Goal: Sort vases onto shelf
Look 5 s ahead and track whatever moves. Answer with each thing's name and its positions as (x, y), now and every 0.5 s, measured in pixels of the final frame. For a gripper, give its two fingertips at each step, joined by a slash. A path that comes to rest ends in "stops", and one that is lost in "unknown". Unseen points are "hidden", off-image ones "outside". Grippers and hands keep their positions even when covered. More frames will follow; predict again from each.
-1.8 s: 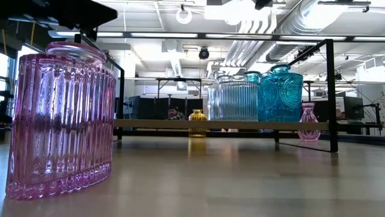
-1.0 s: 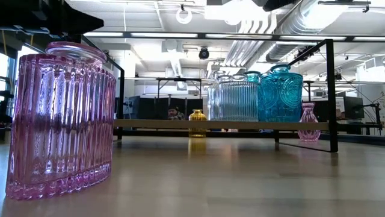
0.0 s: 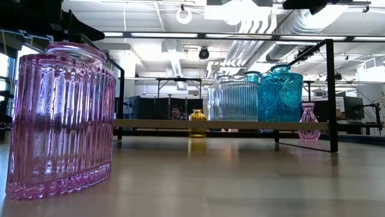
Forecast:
robot's right gripper: (284, 5)/(284, 5) (289, 17)/(289, 17) (315, 31)/(315, 31) (368, 47)/(368, 47) outside outside outside outside outside outside outside

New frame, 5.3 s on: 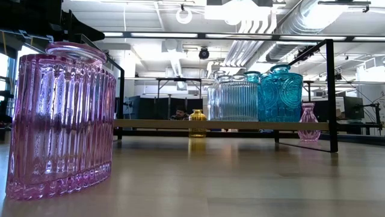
yellow honeycomb glass vase: hidden hidden hidden hidden hidden (273, 49) (248, 75) (235, 100) (230, 111) stops
robot's left gripper: (105, 36)/(105, 36) (105, 36)/(105, 36) (105, 36)/(105, 36) (105, 36)/(105, 36) (105, 36)/(105, 36) (105, 36)/(105, 36) (105, 36)/(105, 36) (105, 36)/(105, 36) (105, 36)/(105, 36) (105, 23)/(105, 23) (133, 17)/(133, 17)
robot's right gripper: outside outside outside outside outside/(384, 2) (279, 9)/(277, 11) (247, 30)/(246, 31) (242, 63)/(241, 64) (229, 63)/(226, 67) (225, 55)/(223, 58) outside

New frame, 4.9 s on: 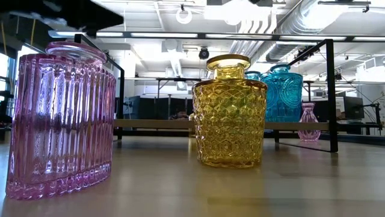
yellow honeycomb glass vase: (229, 113) (229, 113) (229, 113) (229, 113) (226, 113) (218, 111) (210, 108) (200, 102) (190, 95) (189, 98) (189, 101)
robot's left gripper: (123, 20)/(123, 20) (174, 0)/(174, 0) (205, 18)/(203, 9) (222, 56)/(219, 43) (225, 68)/(225, 55) (227, 85)/(227, 73) (211, 67)/(211, 65) (184, 40)/(184, 38) (187, 73)/(188, 72) (189, 85)/(190, 84) (188, 86)/(189, 85)

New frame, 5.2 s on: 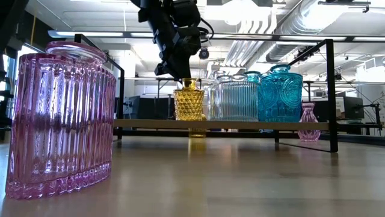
robot's left gripper: (188, 86)/(189, 85) (188, 86)/(189, 85) (188, 85)/(189, 83) (189, 89)/(191, 86) (189, 86)/(192, 84) (185, 68)/(186, 66) (193, 71)/(193, 71) (198, 85)/(198, 85) (196, 88)/(196, 88) (188, 84)/(188, 84) (132, 19)/(132, 19)

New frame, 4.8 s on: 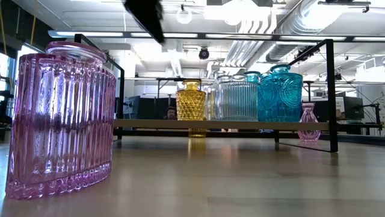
tall yellow ribbed glass vase: hidden hidden hidden hidden hidden hidden hidden (54, 12) (119, 45) (185, 78) (187, 87)
robot's left gripper: (167, 47)/(167, 47) outside outside outside outside outside outside outside (164, 21)/(164, 21) (180, 60)/(180, 60) (185, 68)/(185, 68)

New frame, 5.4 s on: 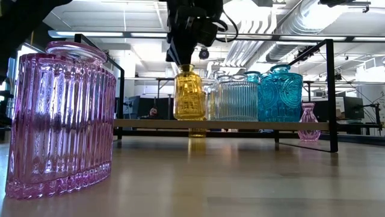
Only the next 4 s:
robot's left gripper: (186, 75)/(186, 75) (186, 79)/(186, 79) (186, 76)/(187, 73) (181, 59)/(181, 56) (211, 25)/(211, 24) (191, 23)/(191, 23) (164, 23)/(164, 23) (159, 31)/(159, 31) (158, 33)/(158, 33)
robot's right gripper: outside outside outside outside (292, 8)/(292, 8) (236, 12)/(236, 12) (208, 48)/(210, 49) (193, 83)/(200, 84) (193, 107)/(201, 107)

